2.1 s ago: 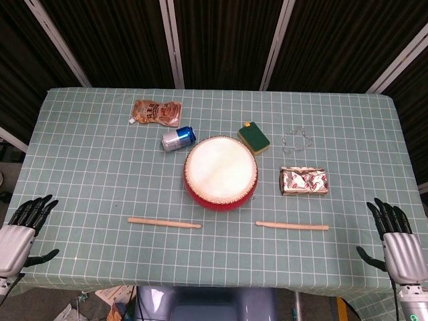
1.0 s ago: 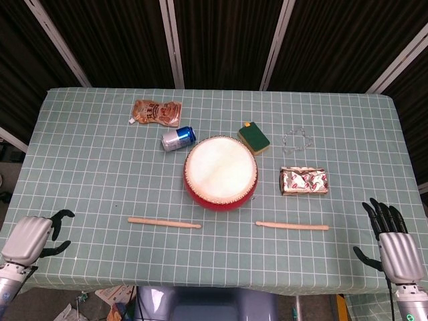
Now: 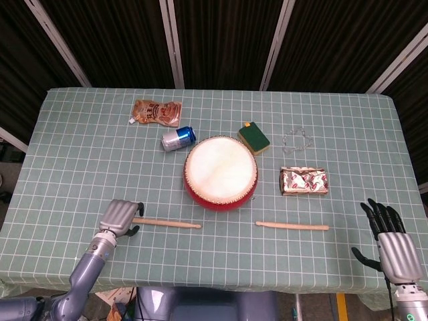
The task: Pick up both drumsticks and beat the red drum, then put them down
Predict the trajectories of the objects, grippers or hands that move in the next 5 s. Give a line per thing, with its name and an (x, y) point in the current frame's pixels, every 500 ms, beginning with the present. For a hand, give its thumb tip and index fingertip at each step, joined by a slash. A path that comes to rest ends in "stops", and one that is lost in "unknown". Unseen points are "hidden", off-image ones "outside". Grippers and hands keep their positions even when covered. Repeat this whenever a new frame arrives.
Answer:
wooden drumstick: (165, 223) (165, 223) (165, 224) (167, 215) (150, 202) (137, 194) (132, 192) (131, 193) (129, 194) (129, 193) (130, 190)
wooden drumstick: (292, 226) (292, 226) (292, 226) (292, 226) (292, 226) (292, 226) (292, 226) (292, 226) (292, 226) (293, 222) (299, 206)
left robot hand: (138, 227)/(141, 215) (146, 225)/(148, 215) (148, 225)/(148, 217) (147, 215)/(148, 209) (129, 201)/(130, 195) (116, 194)/(116, 187) (111, 193)/(110, 186) (111, 194)/(111, 187) (110, 195)/(109, 188) (109, 194)/(108, 187) (109, 192)/(109, 184)
right robot hand: (352, 247)/(361, 203) (352, 247)/(360, 203) (352, 247)/(361, 203) (352, 247)/(361, 202) (332, 242)/(337, 210) (310, 237)/(310, 223) (307, 232)/(307, 220) (304, 231)/(305, 221) (305, 229)/(307, 221) (308, 226)/(309, 219) (316, 211)/(317, 204)

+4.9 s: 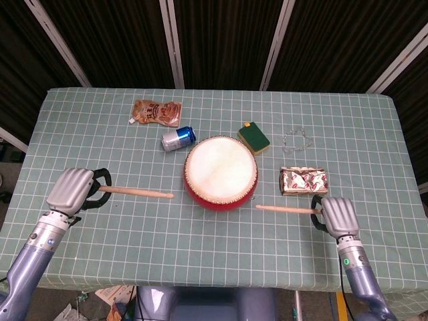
wooden drumstick: (130, 191) (129, 187) (134, 175) (154, 152) (162, 141) (162, 135) (157, 132) (154, 136) (163, 140) (183, 145) (186, 156)
wooden drumstick: (296, 210) (311, 189) (302, 168) (293, 160) (288, 160) (276, 156) (266, 162) (266, 167) (280, 157) (297, 154) (308, 155)
left robot hand: (110, 193)/(109, 185) (109, 188)/(108, 181) (114, 176)/(114, 169) (135, 155)/(134, 148) (142, 142)/(141, 136) (141, 136)/(141, 129) (137, 134)/(136, 126) (133, 137)/(133, 130) (141, 141)/(141, 134) (161, 146)/(161, 138) (163, 155)/(164, 148)
right robot hand: (312, 215)/(313, 208) (330, 197)/(331, 190) (320, 179)/(322, 172) (311, 171)/(313, 165) (304, 171)/(306, 165) (293, 166)/(295, 159) (285, 168)/(285, 160) (285, 170)/(284, 161) (299, 162)/(299, 154) (317, 161)/(318, 154) (327, 163)/(328, 155)

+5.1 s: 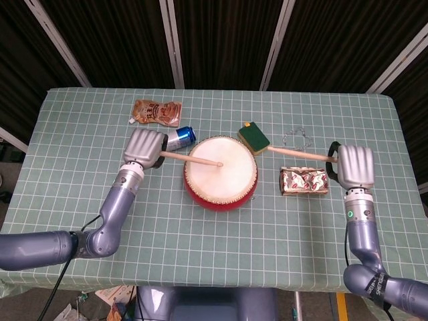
wooden drumstick: (185, 158) (185, 159) (184, 138) (173, 129) (169, 132) (171, 138) (183, 144) (207, 153) (194, 161) (184, 161) (150, 180)
wooden drumstick: (310, 156) (310, 158) (291, 157) (266, 160) (253, 171) (262, 173) (289, 155) (306, 156) (311, 159) (309, 165) (301, 186)
left robot hand: (163, 157)/(164, 150) (161, 160)/(163, 153) (161, 138)/(162, 131) (150, 130)/(150, 122) (146, 132)/(146, 125) (150, 137)/(149, 130) (160, 142)/(160, 135) (183, 150)/(183, 142) (171, 159)/(172, 152) (161, 161)/(162, 154) (130, 180)/(130, 173)
right robot hand: (328, 163)/(330, 156) (329, 165)/(330, 157) (310, 164)/(311, 156) (285, 166)/(286, 158) (271, 174)/(270, 167) (280, 175)/(279, 167) (309, 162)/(310, 154) (325, 163)/(326, 155) (330, 167)/(332, 159) (328, 171)/(329, 164) (321, 191)/(321, 184)

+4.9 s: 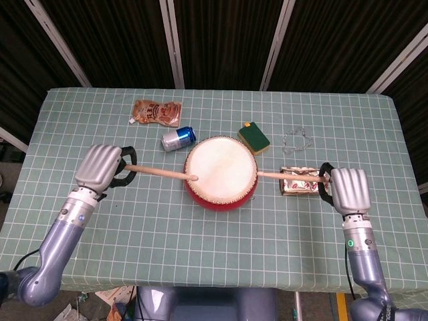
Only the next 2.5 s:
wooden drumstick: (155, 171) (132, 214) (143, 225) (151, 223) (154, 220) (155, 219)
wooden drumstick: (300, 178) (303, 220) (307, 232) (308, 236) (310, 249) (310, 254)
left robot hand: (134, 171)/(134, 164) (114, 215)/(114, 208) (125, 225)/(125, 218) (130, 228)/(132, 217) (129, 233)/(134, 210) (114, 233)/(120, 195)
right robot hand: (320, 183)/(321, 176) (322, 223)/(322, 216) (327, 234)/(327, 228) (328, 236)/(327, 227) (329, 240)/(327, 225) (332, 238)/(329, 208)

